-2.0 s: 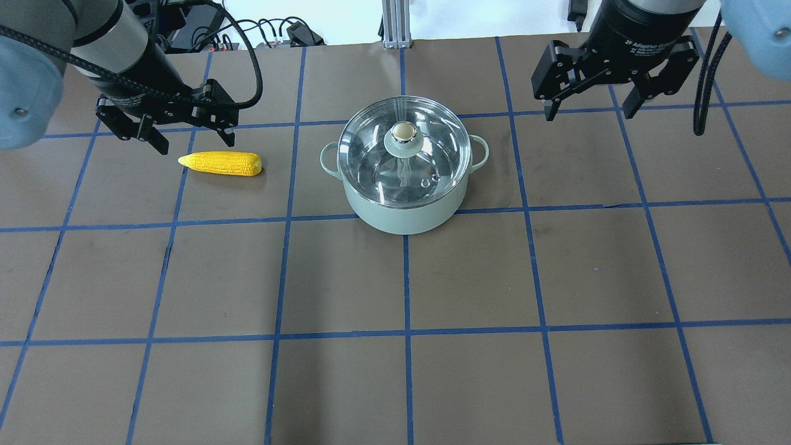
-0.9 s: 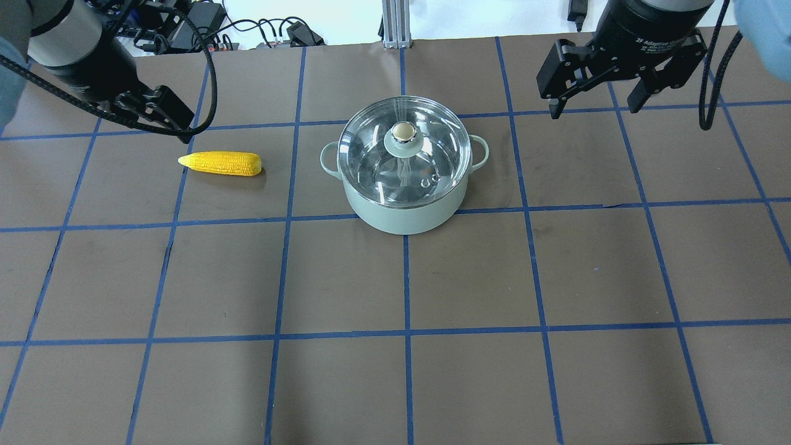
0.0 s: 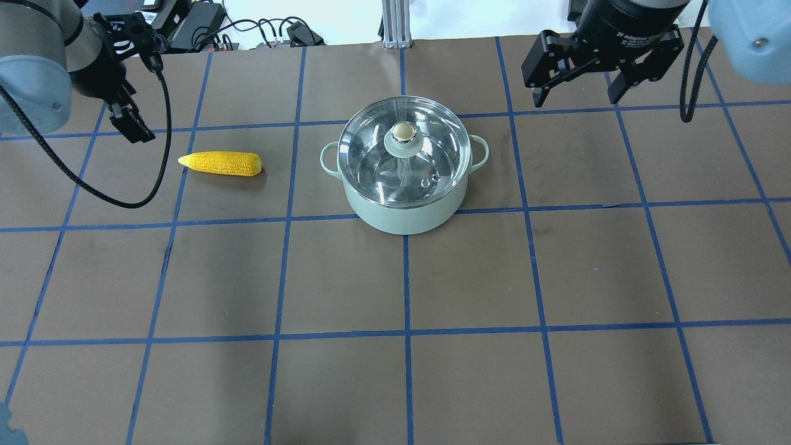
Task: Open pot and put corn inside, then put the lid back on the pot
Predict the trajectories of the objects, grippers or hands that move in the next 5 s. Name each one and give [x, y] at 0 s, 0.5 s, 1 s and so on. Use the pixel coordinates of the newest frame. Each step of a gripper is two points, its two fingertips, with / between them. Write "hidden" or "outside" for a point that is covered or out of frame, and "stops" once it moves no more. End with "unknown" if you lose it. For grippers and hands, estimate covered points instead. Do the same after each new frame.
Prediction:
yellow corn cob: [221, 163] [221, 163] [221, 163] [221, 163] [221, 163] [211, 157] [193, 147] [190, 139] [191, 137] [194, 137] [210, 135]
glass pot lid: [404, 151] [404, 151] [404, 151] [404, 151] [404, 151] [404, 151] [404, 151] [404, 150] [406, 144] [433, 131] [509, 121]
robot's left gripper: [129, 96]/[148, 137] [168, 119]/[175, 157] [203, 130]/[203, 166] [214, 142]/[210, 177] [217, 147]/[214, 180] [213, 157]/[211, 174] [187, 140]/[185, 158] [190, 131]/[187, 146] [191, 129]/[188, 145] [193, 130]/[190, 146] [205, 127]/[202, 143]
robot's right gripper: [539, 101]/[608, 98] [466, 81]/[526, 85] [391, 103]/[442, 111] [384, 123]/[432, 130] [386, 126]/[430, 133] [388, 127]/[427, 133] [394, 130]/[419, 134] [394, 127]/[420, 131] [395, 118]/[422, 122] [420, 100]/[449, 104] [492, 87]/[525, 89]

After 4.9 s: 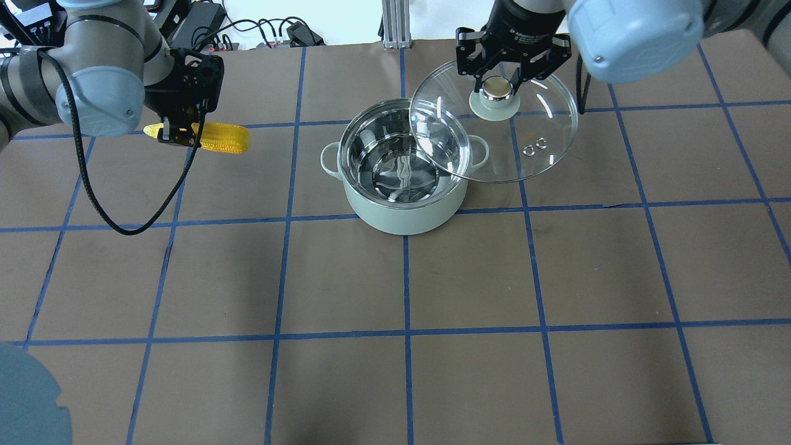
yellow corn cob: [199, 136] [257, 130] [319, 134] [379, 138] [397, 129] [400, 135] [409, 160] stops
glass pot lid: [494, 120] [570, 127] [593, 128] [614, 129] [613, 130] [613, 130] [613, 130] [613, 130] [597, 129] [514, 122] [443, 128]
robot's left gripper: [199, 128]/[196, 144] [254, 122]/[252, 139] [326, 130]/[325, 148] [375, 129]/[375, 147] [389, 122]/[392, 139] [391, 126]/[393, 142] [387, 105]/[396, 145] [366, 91]/[383, 136] [280, 69]/[317, 105] [169, 83]/[218, 100] [123, 103]/[180, 100]
robot's right gripper: [480, 87]/[512, 89] [552, 95]/[586, 94] [596, 96]/[630, 94] [597, 96]/[631, 94] [595, 96]/[630, 95] [595, 96]/[630, 95] [595, 97]/[630, 95] [595, 97]/[629, 95] [589, 95]/[623, 94] [520, 81]/[552, 82] [424, 97]/[454, 100]

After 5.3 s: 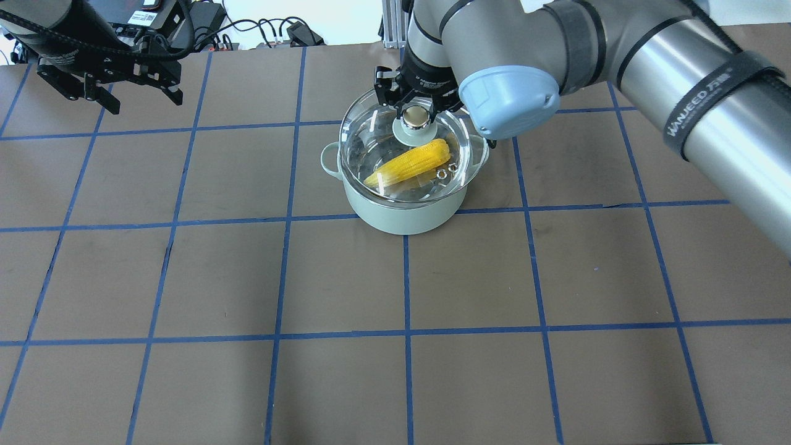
glass pot lid: [413, 142] [403, 155] stops
robot's left gripper: [120, 109]/[178, 101] [141, 113]/[200, 102] [158, 113]/[219, 102] [160, 110]/[220, 99] [163, 109]/[222, 98] [164, 108]/[223, 97] stops
robot's right gripper: [401, 114]/[430, 118] [393, 133]/[419, 136] [390, 132]/[416, 135] [389, 127]/[415, 129] [390, 128]/[416, 131] [390, 128]/[416, 131] [391, 130]/[416, 132] [395, 130]/[420, 132] [399, 130]/[424, 132] [388, 126]/[434, 130] [397, 103]/[450, 109]

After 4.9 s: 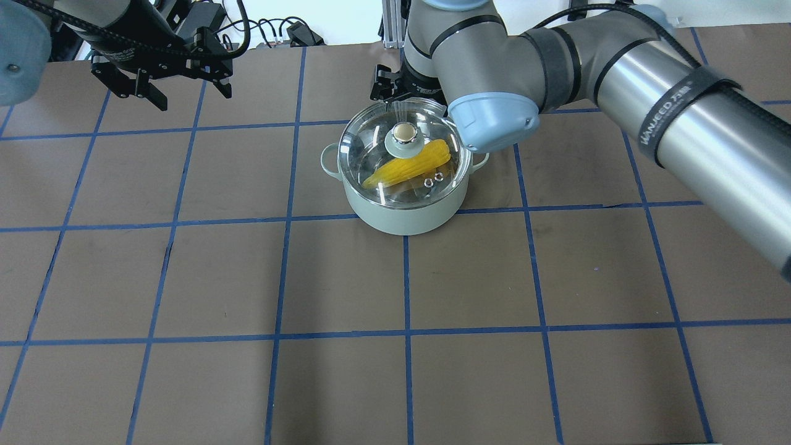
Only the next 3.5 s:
robot's left gripper: [168, 105]/[226, 93] [170, 105]/[228, 93] [169, 105]/[228, 93] [163, 105]/[223, 93] [147, 115]/[211, 104] [143, 123]/[208, 112] stops
robot's right gripper: [392, 106]/[444, 112] [455, 105]/[517, 109] [546, 122]/[616, 122] [571, 118]/[642, 120] stops

